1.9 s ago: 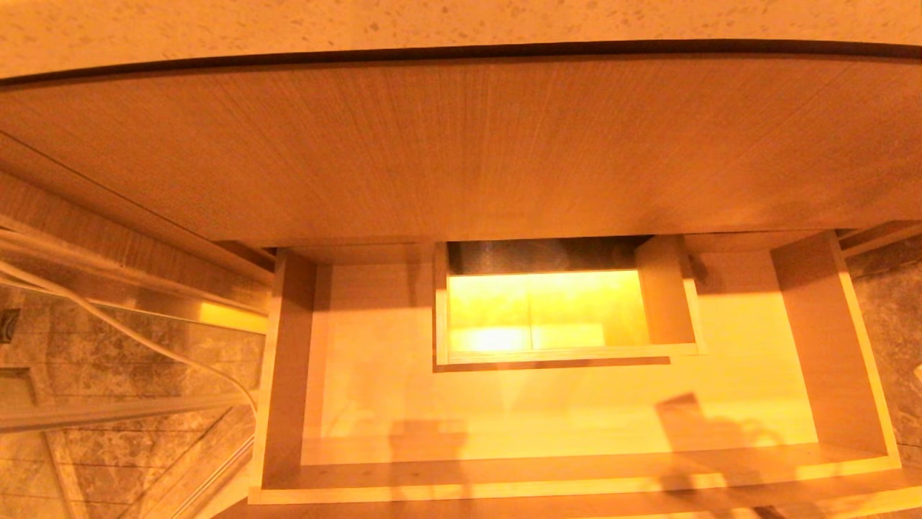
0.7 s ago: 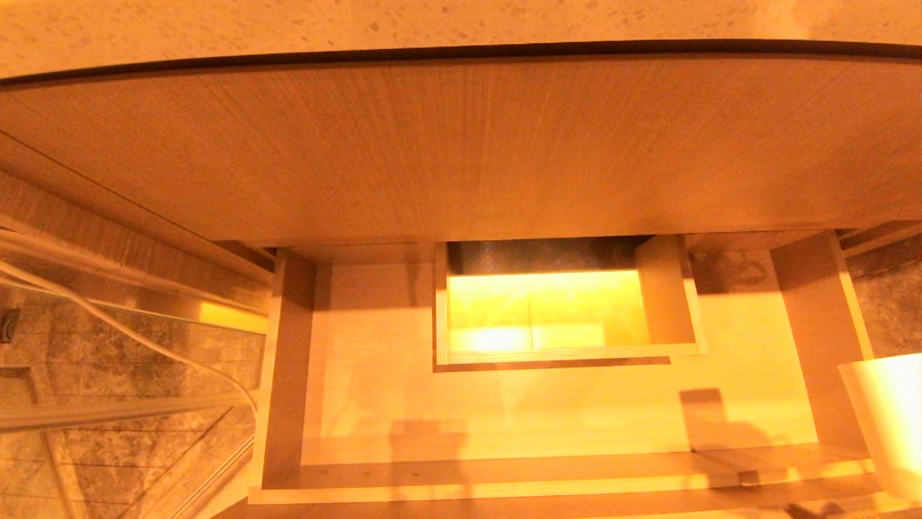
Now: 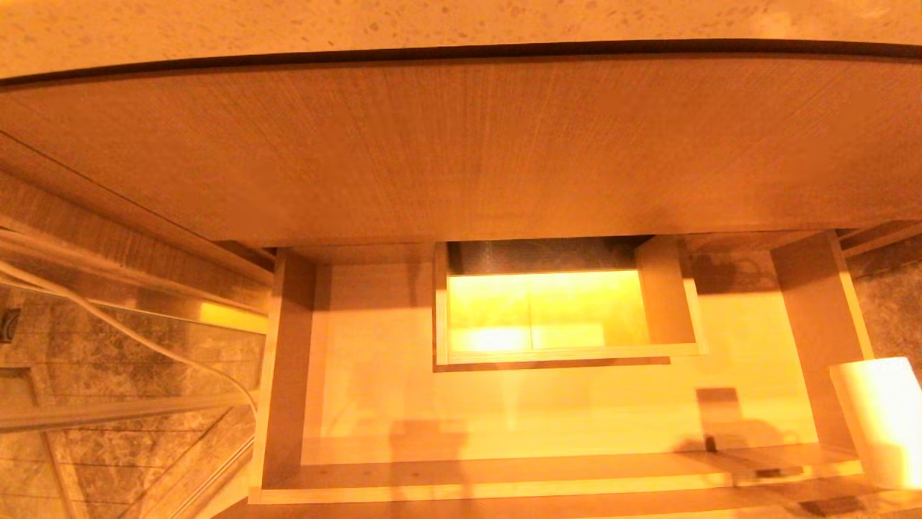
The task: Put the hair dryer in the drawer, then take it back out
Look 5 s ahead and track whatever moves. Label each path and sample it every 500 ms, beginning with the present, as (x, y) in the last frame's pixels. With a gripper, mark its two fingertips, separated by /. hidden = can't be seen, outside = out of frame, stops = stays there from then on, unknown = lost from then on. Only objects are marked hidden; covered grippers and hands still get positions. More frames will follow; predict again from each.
white hair dryer: (905, 424) (896, 430) (889, 437) (878, 454) (866, 424) (859, 429) (851, 431) (844, 427) (829, 433) (806, 432) (803, 430)

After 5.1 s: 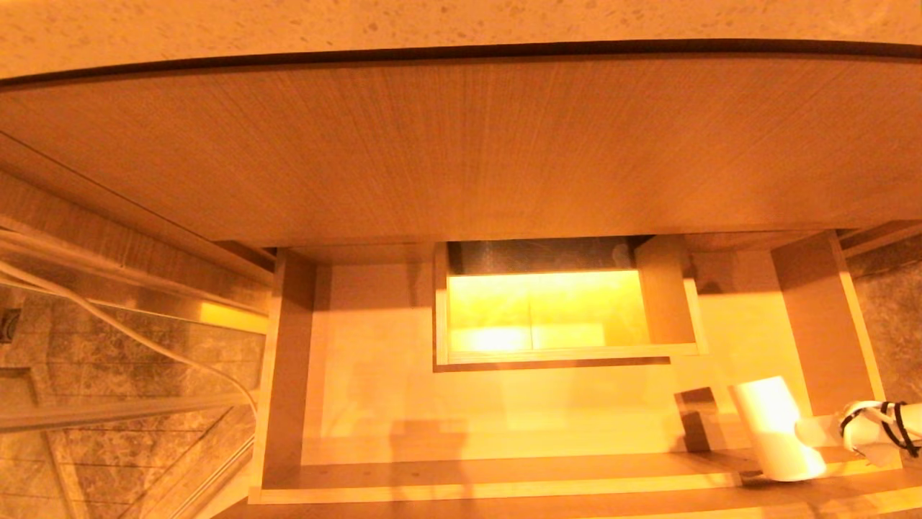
white hair dryer: (804, 430) (809, 407) (801, 390) (783, 374) (772, 348) (792, 349) (772, 333) (775, 322) (761, 311) (758, 340) (755, 368)
robot's right gripper: outside outside outside outside outside outside outside (903, 301)/(910, 297) (892, 296)/(899, 292) (886, 337)/(893, 333) (885, 383)/(892, 379)

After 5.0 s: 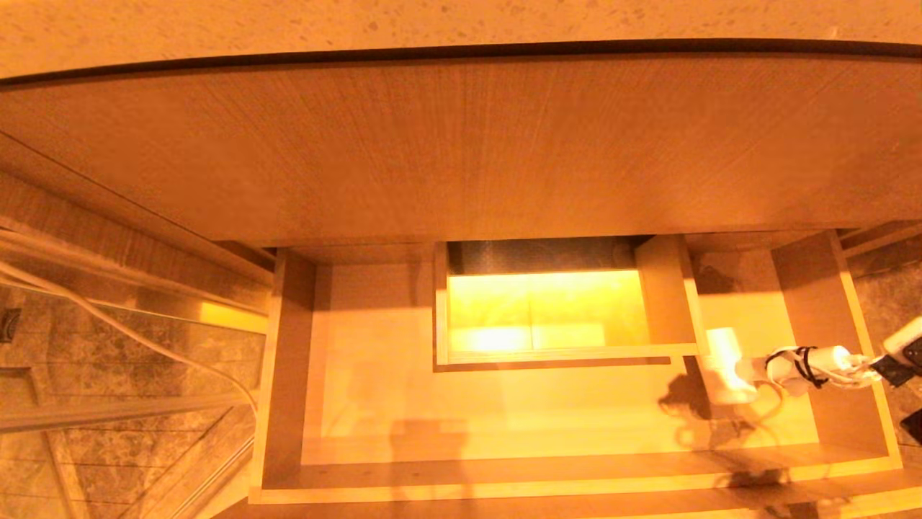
white hair dryer: (755, 368) (749, 386) (746, 391) (744, 395) (740, 395) (737, 395) (742, 391) stops
robot's right gripper: (885, 383)/(892, 379) (880, 395)/(886, 391) (875, 398)/(881, 394) (858, 415)/(864, 411) (846, 418)/(852, 413) (840, 420)/(846, 416) (819, 432)/(856, 403) (811, 432)/(872, 387) (869, 441)/outside (907, 433)/outside (921, 447)/outside

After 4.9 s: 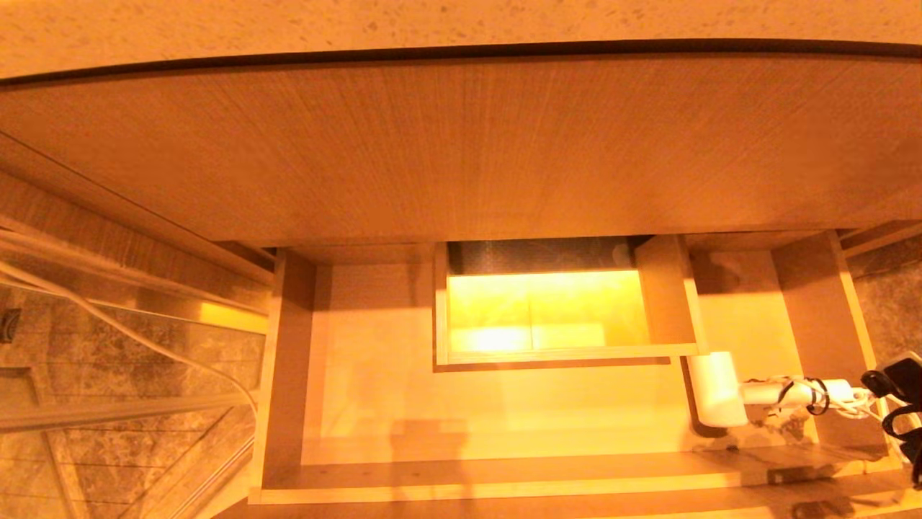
white hair dryer: (743, 391) (743, 391) (743, 391) (743, 391) (741, 391) (739, 391) (723, 390) (712, 389) stops
robot's right gripper: outside (886, 473)/outside (855, 479)/outside (828, 458)/(905, 437) (833, 448)/(879, 435) (844, 431)/(848, 430) (818, 408)/(822, 407) (798, 400)/(802, 399) (781, 402)/(825, 386) (806, 380)/(842, 368) (897, 359)/(900, 359)

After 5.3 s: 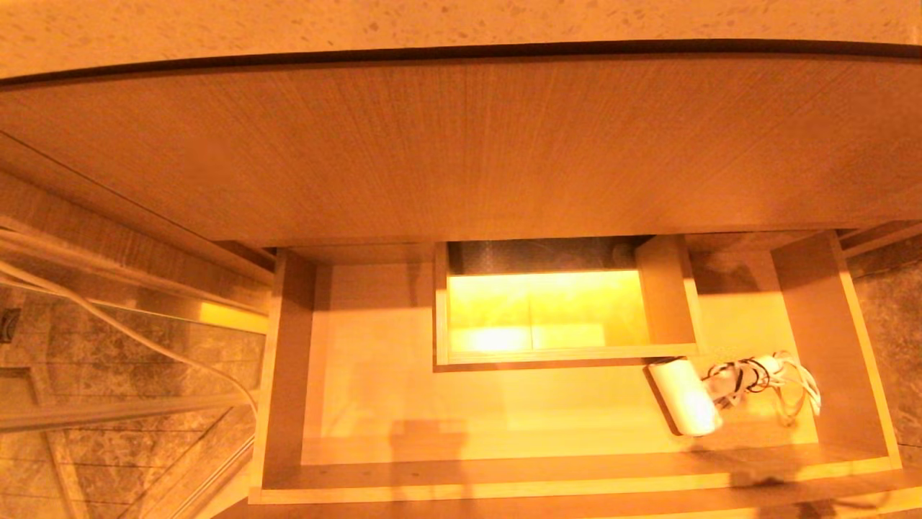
white hair dryer: (712, 389) (712, 389) (712, 389) (712, 389) (712, 389) (712, 389) (712, 389) (709, 377) (702, 349) (691, 302) (683, 264)
wooden drawer: (568, 372) (568, 372) (568, 372) (568, 372) (568, 372) (568, 372) (568, 371) (567, 360) (565, 329) (560, 278) (556, 238)
robot's right gripper: outside outside outside outside outside outside outside (853, 512)/(856, 512) (839, 473)/(841, 473) (811, 400)/(814, 400) (816, 345)/(818, 345)

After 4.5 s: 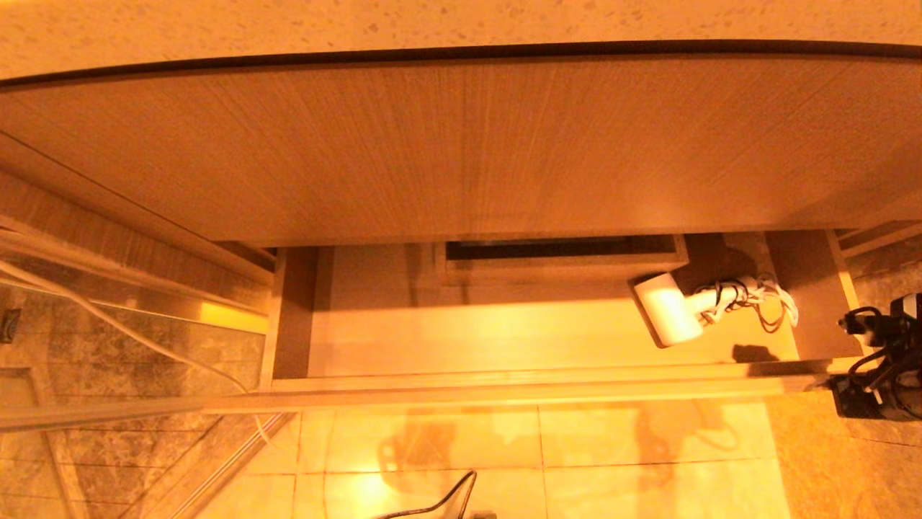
white hair dryer: (691, 304) (683, 266) (681, 254) (678, 244) (676, 234) (676, 235) (678, 245) (683, 264) (690, 291) (689, 286) hidden
wooden drawer: (560, 281) (556, 241) (555, 228) (554, 217) (553, 206) (553, 208) (554, 218) (556, 239) (559, 271) (559, 266) (553, 209)
robot's right gripper: (813, 404)/(815, 405) (815, 348)/(817, 348) (825, 333)/(828, 333) (825, 315)/(827, 315) (822, 314)/(824, 314) (829, 289)/(831, 289) (838, 263)/(840, 263) (835, 357)/(838, 357) (831, 403)/(833, 403) (824, 371)/(826, 371) (836, 311)/(838, 310)

